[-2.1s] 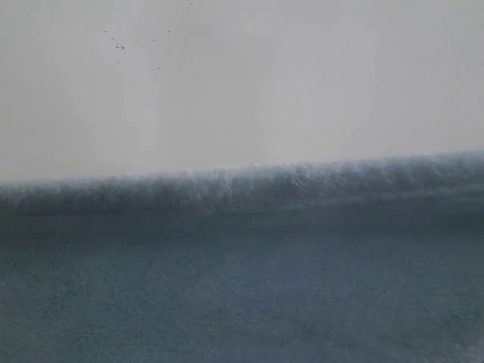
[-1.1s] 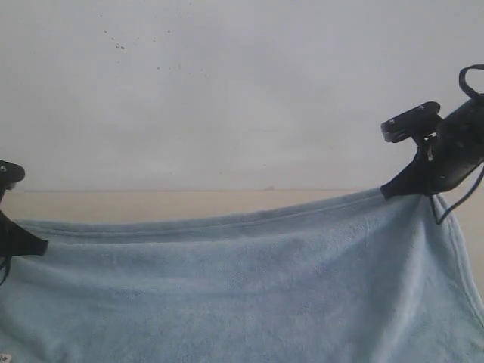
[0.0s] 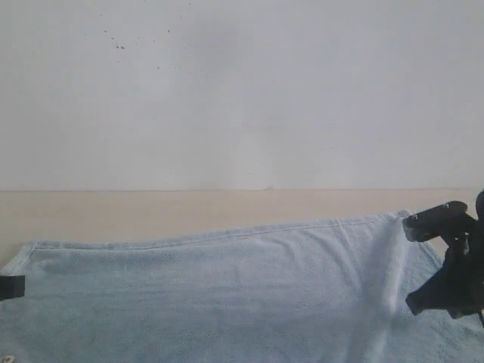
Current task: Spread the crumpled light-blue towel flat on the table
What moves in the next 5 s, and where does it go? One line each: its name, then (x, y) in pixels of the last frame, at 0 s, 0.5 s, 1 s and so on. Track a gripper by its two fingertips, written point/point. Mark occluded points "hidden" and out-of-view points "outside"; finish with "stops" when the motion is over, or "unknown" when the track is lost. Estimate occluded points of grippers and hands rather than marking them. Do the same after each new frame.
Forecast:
right gripper: (433, 306)/(457, 316) outside outside outside outside outside outside outside (418, 247)/(423, 247) (426, 240)/(431, 240) (433, 234)/(438, 234)

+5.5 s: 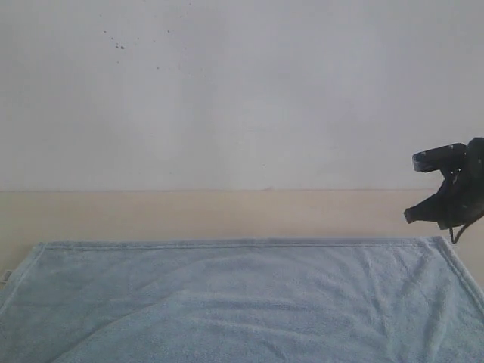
right gripper: (441, 228)/(445, 228) (468, 160)/(481, 163) outside outside outside outside outside outside outside outside outside

